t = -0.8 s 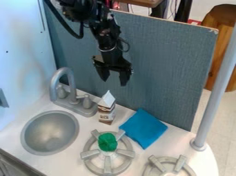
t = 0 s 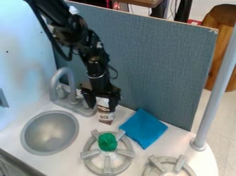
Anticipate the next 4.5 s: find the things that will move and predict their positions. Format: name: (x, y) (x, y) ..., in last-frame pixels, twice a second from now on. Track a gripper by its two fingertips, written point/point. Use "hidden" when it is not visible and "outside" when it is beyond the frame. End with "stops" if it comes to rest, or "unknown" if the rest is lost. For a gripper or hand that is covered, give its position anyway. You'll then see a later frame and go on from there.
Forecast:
green toy vegetable: (108, 142) (108, 142) (108, 142) (108, 142) (107, 143) (106, 143) (109, 142) (127, 135) (154, 135) (172, 137)
black robot gripper: (92, 109)/(112, 112) (95, 126)/(117, 126) (99, 142)/(122, 139) (99, 148)/(122, 145) (96, 150)/(118, 145) (95, 148)/(116, 144) (97, 146)/(118, 144) (116, 138)/(136, 139) (142, 135)/(163, 140) (162, 137)/(181, 143)

